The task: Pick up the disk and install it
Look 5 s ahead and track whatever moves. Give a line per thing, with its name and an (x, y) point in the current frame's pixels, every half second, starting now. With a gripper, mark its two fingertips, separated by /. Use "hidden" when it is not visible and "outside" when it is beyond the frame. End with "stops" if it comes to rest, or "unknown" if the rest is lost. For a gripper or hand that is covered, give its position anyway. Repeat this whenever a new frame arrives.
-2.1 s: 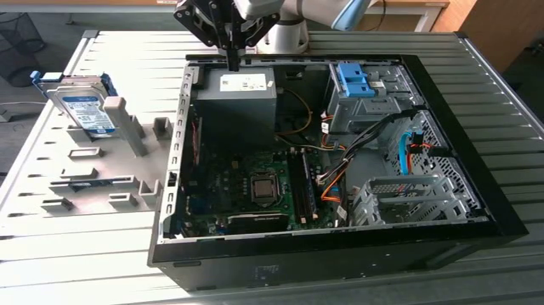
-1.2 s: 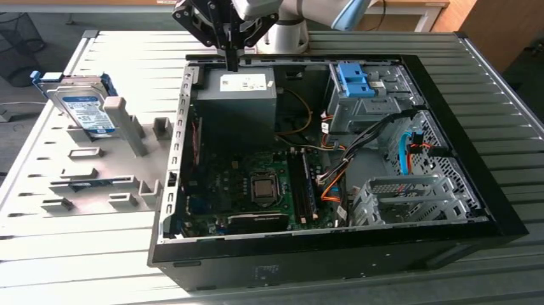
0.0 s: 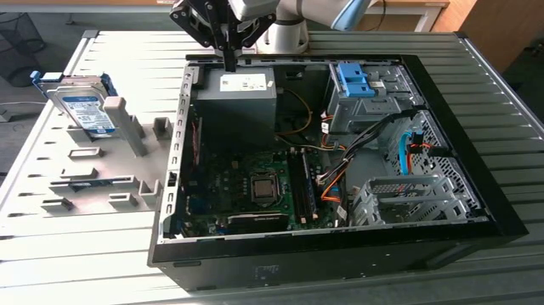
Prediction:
black robot gripper: (228, 70)/(234, 70) (226, 71)/(232, 71) (224, 71)/(230, 71) (223, 71)/(229, 71) (221, 72)/(227, 72) (218, 72)/(224, 72) (216, 72)/(222, 72) (212, 72)/(218, 72) (207, 71)/(213, 71) (202, 70)/(208, 70) (199, 69)/(204, 69)

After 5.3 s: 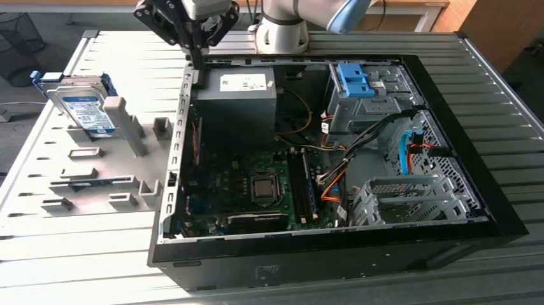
black robot gripper: (196, 69)/(202, 69) (189, 69)/(195, 69) (184, 69)/(190, 69) (179, 69)/(185, 69) (178, 69)/(184, 69) (177, 69)/(183, 69) (174, 69)/(180, 69) (170, 69)/(176, 69) (163, 68)/(169, 68) (156, 67)/(162, 67) (148, 66)/(154, 66)

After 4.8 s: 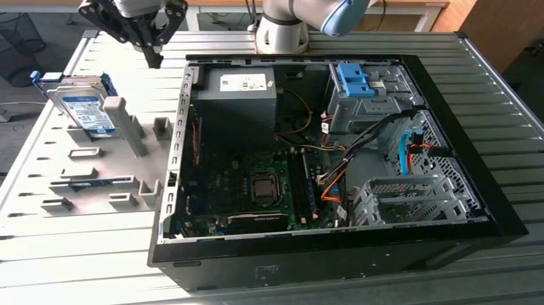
black robot gripper: (151, 67)/(158, 67) (142, 64)/(148, 64) (134, 63)/(141, 63) (128, 63)/(134, 63) (126, 63)/(133, 63) (123, 63)/(130, 63) (114, 62)/(120, 62) (105, 62)/(112, 62) (95, 62)/(102, 62) (79, 63)/(86, 63) (75, 63)/(82, 63)

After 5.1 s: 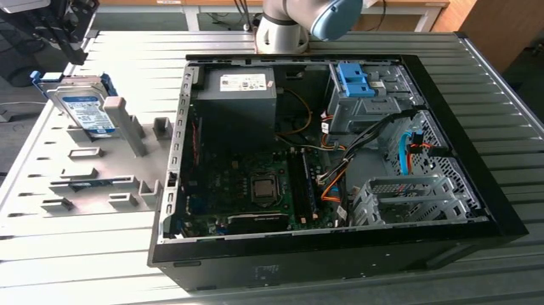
black robot gripper: (74, 64)/(81, 64) (71, 64)/(78, 64) (65, 65)/(72, 65) (56, 65)/(63, 65) (42, 66)/(49, 66) (35, 66)/(41, 66) stops

